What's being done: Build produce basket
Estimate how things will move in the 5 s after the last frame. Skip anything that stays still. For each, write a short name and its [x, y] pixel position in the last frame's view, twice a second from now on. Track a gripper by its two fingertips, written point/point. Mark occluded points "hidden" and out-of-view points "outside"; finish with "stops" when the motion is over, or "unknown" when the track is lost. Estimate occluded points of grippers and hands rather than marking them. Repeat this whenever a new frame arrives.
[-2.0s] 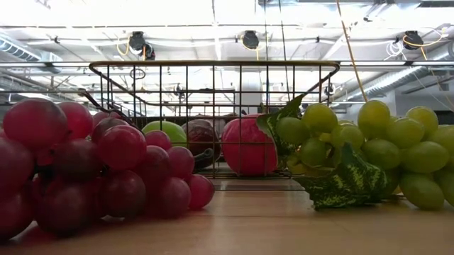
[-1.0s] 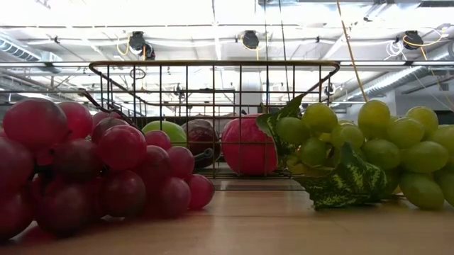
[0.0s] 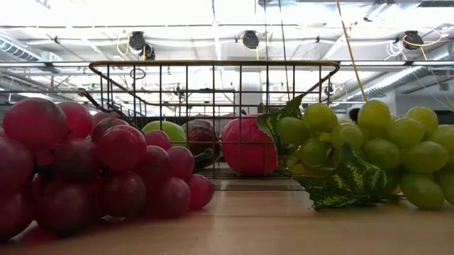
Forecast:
dark purple oval fruit: hidden hidden hidden hidden hidden hidden hidden hidden hidden [188, 46] [175, 111]
robot's left gripper: outside outside outside outside outside outside outside outside outside [205, 30]/[205, 29] [184, 82]/[184, 81]
robot's right gripper: outside outside outside outside outside outside outside outside outside outside/[301, 1] outside

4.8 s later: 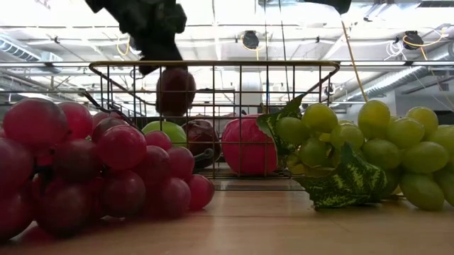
dark purple oval fruit: [175, 91] [175, 140] stops
dark red plum: [199, 143] [217, 144] [215, 144] stops
robot's left gripper: [187, 73]/[187, 72] [177, 89]/[179, 86] [188, 34]/[190, 18] [166, 6]/outside [167, 21]/[171, 7] [176, 31]/[183, 20] [182, 30]/[189, 19] stops
robot's right gripper: outside outside/[301, 3] outside/[300, 0] outside/[283, 4] [286, 34]/[295, 50] [302, 83]/[306, 83] [301, 120]/[305, 121] [310, 145]/[315, 144] [318, 159]/[322, 157] [316, 153]/[321, 152] [307, 126]/[317, 130]

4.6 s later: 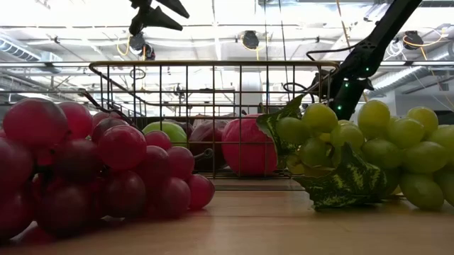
red mango: hidden [311, 117] [302, 59] [288, 35] [275, 10] hidden hidden hidden hidden [277, 0] [277, 30]
robot's left gripper: [184, 28]/[190, 16] [180, 31]/[185, 19] [179, 34]/[184, 22] [178, 28]/[182, 13] [171, 31]/[175, 16] [172, 31]/[175, 16] [172, 33]/[177, 18] [174, 31]/[180, 16] [175, 31]/[182, 16] [173, 26]/[180, 10] [172, 24]/[178, 7]
robot's right gripper: [315, 153]/[321, 152] [304, 113]/[316, 120] [291, 49]/[302, 72] outside/[272, 21] outside outside outside outside outside outside/[272, 19] [264, 17]/[279, 57]

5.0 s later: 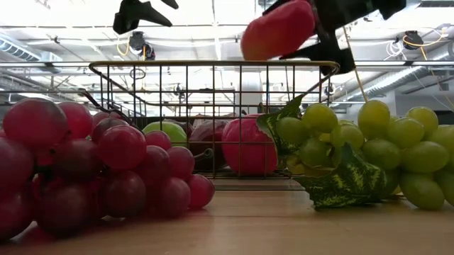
red mango: [277, 30] [272, 51] [241, 90] [220, 123] [215, 144] [214, 148] stops
red pomegranate: [250, 145] [250, 145] [250, 144] [258, 144] [272, 145] stops
robot's left gripper: [172, 24]/[178, 7] outside outside outside outside outside outside outside outside outside outside
robot's right gripper: [264, 17]/[279, 57] [255, 44]/[274, 80] [253, 36]/[274, 80] [259, 3]/[274, 52] outside/[290, 2] outside/[307, 26] outside/[313, 20] outside outside outside outside

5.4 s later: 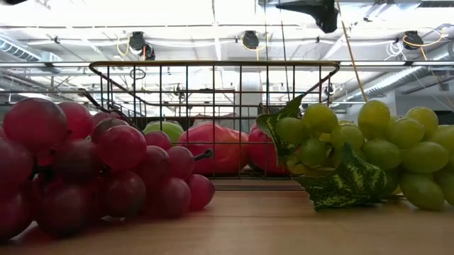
robot's right gripper: outside/[276, 5] outside/[292, 7] outside/[313, 13] outside/[318, 12] outside/[317, 11] outside/[317, 11] outside/[316, 13] outside/[313, 15] outside outside outside

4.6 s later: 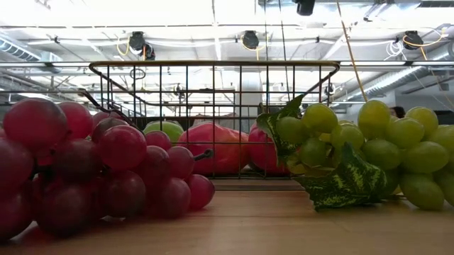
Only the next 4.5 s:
orange mango: hidden hidden [189, 18] [187, 52] [185, 86] [193, 109] [205, 113] stops
robot's left gripper: outside outside [175, 51]/[184, 32] [167, 105]/[182, 88] [159, 114]/[179, 96] [185, 78]/[206, 48] [178, 52]/[192, 37] [149, 72]/[154, 66] [141, 79]/[144, 75] [143, 79]/[146, 75]
robot's right gripper: outside outside outside/[263, 5] outside/[286, 14] outside/[301, 7] outside/[309, 9] [310, 41]/[319, 68] [297, 77]/[308, 90] [287, 87]/[295, 96] [285, 100]/[300, 113]

